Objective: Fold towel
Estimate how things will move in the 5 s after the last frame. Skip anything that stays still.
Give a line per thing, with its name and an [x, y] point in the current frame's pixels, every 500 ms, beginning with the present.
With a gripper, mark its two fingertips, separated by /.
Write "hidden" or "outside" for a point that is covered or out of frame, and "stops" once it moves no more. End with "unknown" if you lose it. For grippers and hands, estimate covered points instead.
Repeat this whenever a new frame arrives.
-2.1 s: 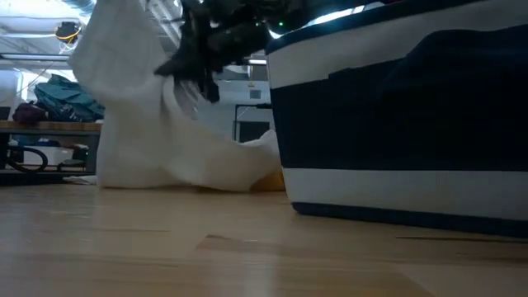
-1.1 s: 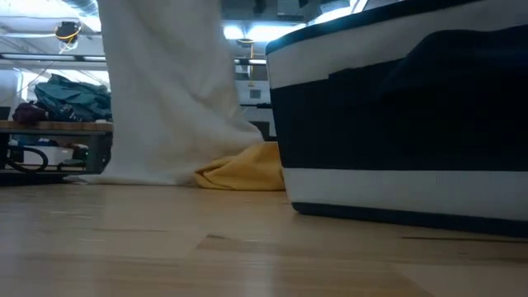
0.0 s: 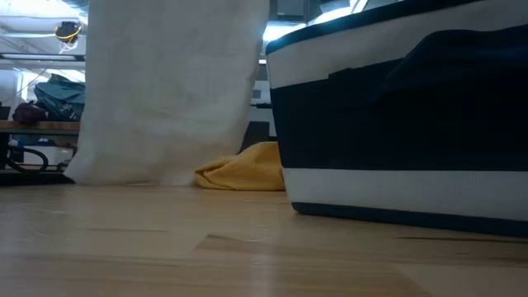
white towel: [171, 71] [175, 68] [179, 66] [184, 66] [185, 69] [181, 73] [178, 81] [187, 83] [191, 83] [180, 83] [161, 83]

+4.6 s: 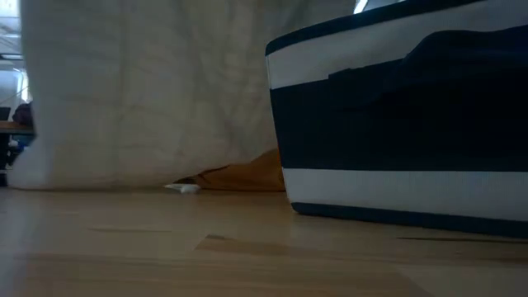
white towel: [177, 83] [157, 83] [155, 87] [166, 92] [171, 101] [176, 110] [170, 117] [153, 125] [146, 129] [151, 135] [157, 136]
robot's left gripper: outside outside outside outside outside outside outside [44, 12]/[44, 12] [8, 23]/[8, 23] [40, 46]/[40, 46] [86, 33]/[86, 33]
robot's right gripper: outside outside outside outside outside outside outside [260, 43]/[260, 43] [253, 60]/[253, 60] [238, 48]/[238, 48] [232, 44]/[232, 44]

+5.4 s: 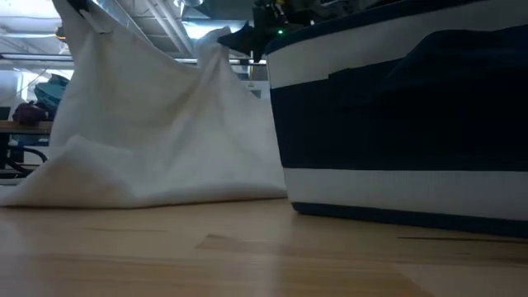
white towel: [157, 134] [155, 136] [146, 139] [136, 142] [132, 144] [128, 146] [124, 148] [121, 154] [123, 163] [128, 172] [128, 172]
robot's left gripper: [84, 16]/[84, 16] [72, 38]/[72, 38] [63, 32]/[63, 32] [53, 32]/[53, 32] [29, 63]/[29, 63] [31, 67]/[31, 67] [27, 65]/[27, 65] outside outside outside outside
robot's right gripper: [218, 39]/[218, 39] [211, 57]/[211, 57] [207, 53]/[207, 53] [207, 87]/[207, 87] [210, 95]/[210, 95] [218, 108]/[218, 108] [259, 126]/[259, 127] [272, 134]/[272, 134] [286, 144]/[286, 145] [295, 141]/[294, 146] [291, 137]/[296, 145]

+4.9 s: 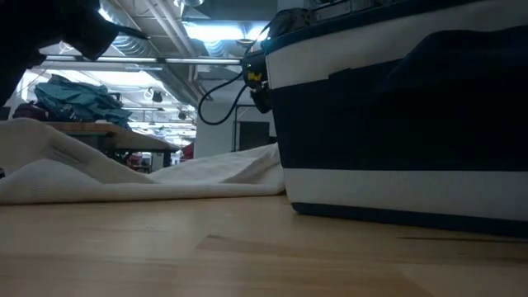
white towel: [128, 172] [128, 172] [128, 172] [128, 172] [128, 172] [125, 174] [121, 179] [120, 180] [120, 180] [116, 183] [110, 191]
robot's left gripper: outside [25, 69]/[28, 64] [90, 82]/[91, 81] [66, 116]/[69, 117] [43, 148]/[44, 150] [15, 191]/[15, 192] outside [16, 119]/[13, 113] [126, 172]/[126, 172] [105, 188]/[105, 188] outside
robot's right gripper: [293, 140]/[298, 147] [292, 91]/[295, 104] [296, 71]/[302, 83] [278, 76]/[288, 84] [264, 85]/[279, 91] [265, 56]/[284, 68] [285, 57]/[299, 66] [282, 86]/[292, 84] [279, 114]/[291, 115] [268, 162]/[282, 162] [275, 188]/[288, 186]

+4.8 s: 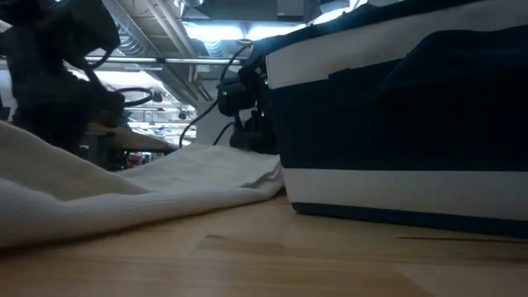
white towel: [111, 186] [108, 197] [107, 201] stops
navy and white striped basket: [421, 120] [421, 120] [421, 120] [421, 120] [422, 120] [445, 119] [483, 117] stops
robot's left gripper: [56, 199]/[56, 198] outside [48, 189]/[48, 188] [69, 96]/[69, 96] [63, 84]/[63, 84] [59, 91]/[59, 90] [68, 77]/[68, 77] [88, 33]/[88, 32] [95, 40]/[75, 15] outside outside
robot's right gripper: [269, 187]/[283, 185] [285, 186]/[292, 184] [278, 146]/[284, 147] [284, 120]/[289, 122] [259, 99]/[261, 102] [319, 130]/[318, 131] [291, 86]/[291, 89] [196, 6]/[205, 18] outside/[178, 4] outside outside/[90, 40]

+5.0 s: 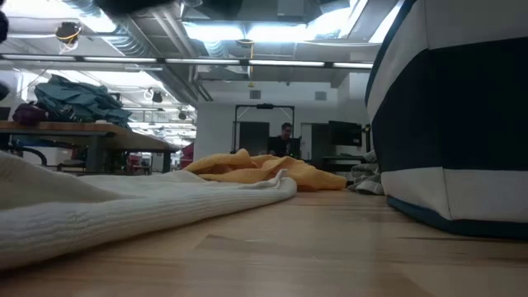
white towel: [107, 201] [107, 201] [107, 201] [107, 205] [106, 207] [108, 213] [119, 216] [122, 217] [121, 210] [119, 205] [117, 202]
robot's right gripper: outside/[97, 26] outside outside outside outside outside outside outside outside outside [17, 194]/[23, 197]

